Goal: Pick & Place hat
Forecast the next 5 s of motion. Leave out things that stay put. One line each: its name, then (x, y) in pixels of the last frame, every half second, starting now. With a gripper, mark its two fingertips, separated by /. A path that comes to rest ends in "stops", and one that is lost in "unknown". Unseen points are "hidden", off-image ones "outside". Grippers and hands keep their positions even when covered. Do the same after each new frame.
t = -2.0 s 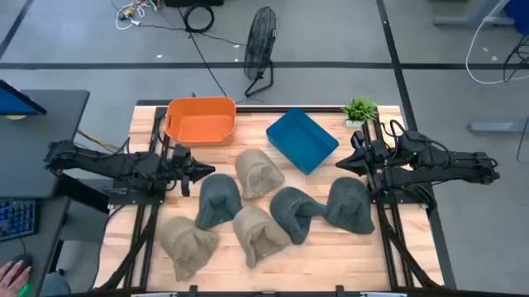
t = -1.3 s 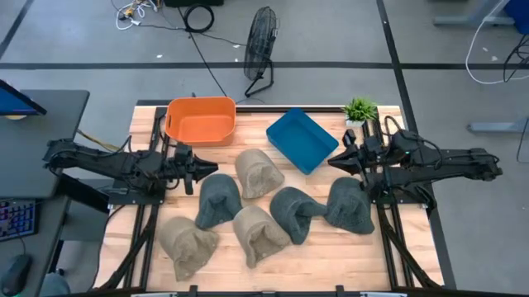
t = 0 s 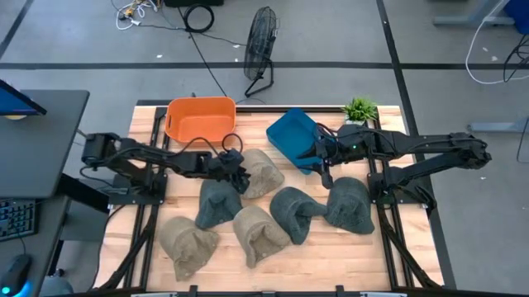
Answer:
tan cap: (259, 172) (259, 172) (264, 167) (236, 142) (208, 130) (201, 126) stops
robot's left gripper: (247, 171)/(251, 176) (247, 173)/(250, 175) (257, 163)/(257, 163) (220, 127)/(220, 127) (193, 118)/(193, 118) (199, 117)/(199, 117) (192, 125)/(196, 125) (208, 113)/(215, 114) (206, 132)/(212, 137) (196, 196)/(201, 202) (184, 236)/(191, 245)

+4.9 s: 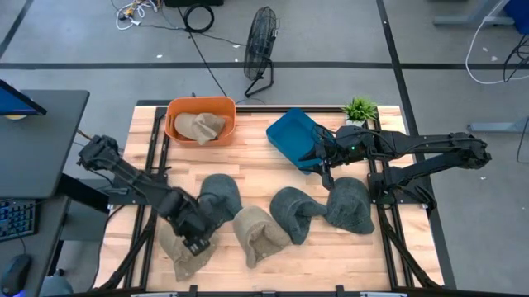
tan cap: (188, 247) (188, 247) (183, 243) (189, 249) (206, 243) (229, 211) (223, 166) (203, 131) (197, 120) (198, 120) (199, 124)
robot's left gripper: (187, 235)/(193, 243) (184, 237)/(192, 247) (180, 232)/(187, 240) (186, 238)/(186, 239) (204, 238)/(204, 238) (224, 200)/(224, 200) (223, 156)/(223, 156) (198, 116)/(198, 116) (198, 104)/(198, 104) (200, 108)/(200, 108) (200, 116)/(200, 116)

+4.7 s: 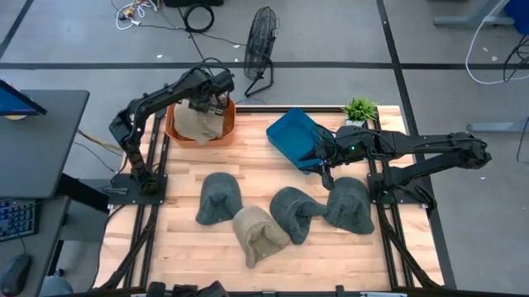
tan cap: (199, 120) (199, 126) (199, 132) stops
tan cap: (260, 235) (260, 235) (260, 235) (260, 235) (260, 235) (260, 235) (260, 235) (260, 235) (258, 230) (253, 207) (235, 169)
robot's left gripper: (198, 107)/(198, 107) (200, 121)/(200, 121) (204, 126)/(207, 126) (207, 114)/(215, 118) (214, 125)/(221, 132) (228, 167)/(232, 175) (253, 207)/(256, 216) (258, 223)/(259, 232) (259, 222)/(260, 226) (267, 215)/(267, 216) (227, 156)/(227, 157)
robot's right gripper: (299, 169)/(298, 161) (299, 169)/(298, 161) (299, 169)/(298, 161) (297, 167)/(297, 159) (307, 167)/(306, 158) (313, 176)/(312, 167) (313, 177)/(311, 168) stops

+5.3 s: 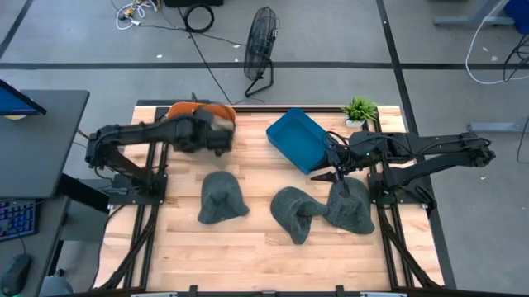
tan cap: (208, 143) (199, 131) stops
robot's left gripper: (203, 132)/(204, 132) (196, 117)/(196, 118) (199, 124)/(201, 125) (207, 125)/(214, 127) (209, 130)/(214, 132) (212, 147)/(212, 147) (214, 146)/(214, 146) (217, 140)/(217, 140) (218, 159)/(222, 165) (223, 173)/(228, 182) (223, 173)/(228, 182)
robot's right gripper: (311, 179)/(310, 171) (311, 179)/(310, 171) (311, 179)/(310, 171) (311, 179)/(310, 171) (311, 179)/(310, 171) (311, 179)/(310, 171) (311, 179)/(310, 171) (310, 178)/(308, 170) (310, 181)/(308, 173) (318, 205)/(315, 197) (304, 214)/(300, 207)

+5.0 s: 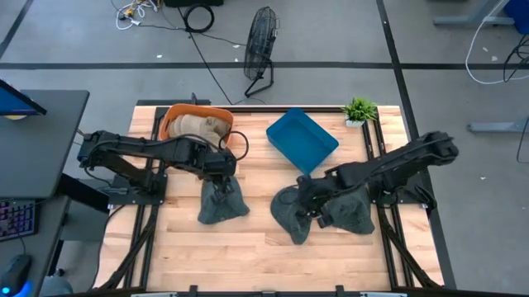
dark gray cap: (295, 213) (295, 212) (297, 203) (303, 164) (302, 131) (301, 140) (299, 144) stops
robot's left gripper: (223, 173)/(228, 182) (223, 173)/(228, 182) (223, 173)/(228, 182) (224, 174)/(229, 182) (224, 173)/(229, 182) (224, 173)/(229, 182) (224, 174)/(229, 182) (224, 179)/(230, 187) (217, 186)/(222, 195) (216, 189)/(219, 198) (217, 189)/(219, 193)
robot's right gripper: (304, 214)/(300, 207) (299, 212)/(295, 203) (303, 200)/(303, 199) (306, 146)/(306, 146) (304, 124)/(304, 124) (301, 137)/(301, 136) (300, 140)/(299, 136) (300, 136)/(299, 128) (291, 144)/(292, 134) (294, 163)/(293, 153) (294, 169)/(293, 159)

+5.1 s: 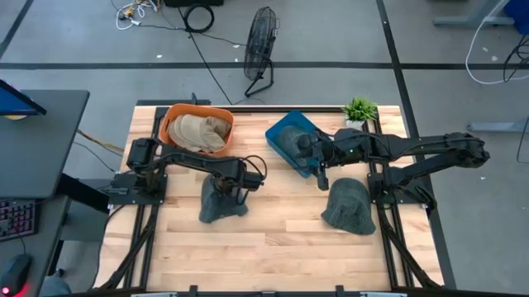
dark gray cap: (222, 198) (248, 192) (272, 180) (283, 177) (285, 174) (286, 174) (285, 177) (287, 175) (295, 160) (303, 145) (303, 145)
robot's left gripper: (217, 190)/(218, 191) (239, 185)/(239, 186) (261, 173)/(261, 173) (273, 169)/(274, 169) (275, 170)/(276, 170) (278, 173)/(279, 174) (276, 172)/(276, 172) (282, 169)/(282, 170) (278, 154)/(283, 161) (281, 150)/(288, 159) (281, 150)/(288, 159)
robot's right gripper: (294, 169)/(293, 159) (294, 169)/(294, 159) (296, 176)/(294, 166) (287, 177)/(287, 167) (283, 169)/(283, 159) (283, 165)/(282, 155) (283, 165)/(283, 156) (287, 162)/(287, 158) (303, 147)/(303, 146) (312, 129)/(312, 128) (307, 132)/(307, 132)

